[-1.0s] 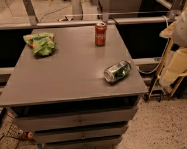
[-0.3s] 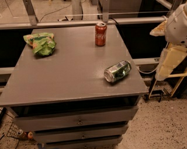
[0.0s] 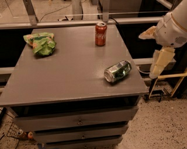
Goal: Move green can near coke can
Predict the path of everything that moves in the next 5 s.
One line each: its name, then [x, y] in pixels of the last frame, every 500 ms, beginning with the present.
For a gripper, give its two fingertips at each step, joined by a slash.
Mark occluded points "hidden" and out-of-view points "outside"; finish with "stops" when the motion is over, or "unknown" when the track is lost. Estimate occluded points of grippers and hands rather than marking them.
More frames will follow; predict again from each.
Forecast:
green soda can: [117, 71] [117, 71] [117, 71] [117, 71] [117, 71] [117, 70] [118, 66] [119, 61] [121, 55] [116, 49] [113, 45]
robot gripper: [139, 37]/[152, 77] [124, 43]/[143, 78] [117, 48]/[138, 80] [112, 52]/[135, 81] [111, 57]/[130, 81] [113, 60]/[125, 78] [116, 58]/[124, 73] [119, 53]/[125, 68] [121, 48]/[126, 63] [117, 41]/[121, 56] [114, 37]/[117, 52]

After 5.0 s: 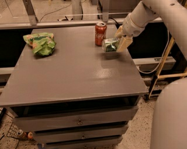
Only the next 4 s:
green soda can: [113, 45] [111, 44] [110, 44] [109, 44] [109, 44] stops
robot gripper: [114, 37]/[117, 52] [113, 37]/[115, 51] [112, 37]/[114, 51] [111, 36]/[113, 51] [110, 34]/[113, 52] [109, 32]/[112, 53] [108, 27]/[116, 55] [117, 20]/[122, 51] [135, 11]/[135, 46]

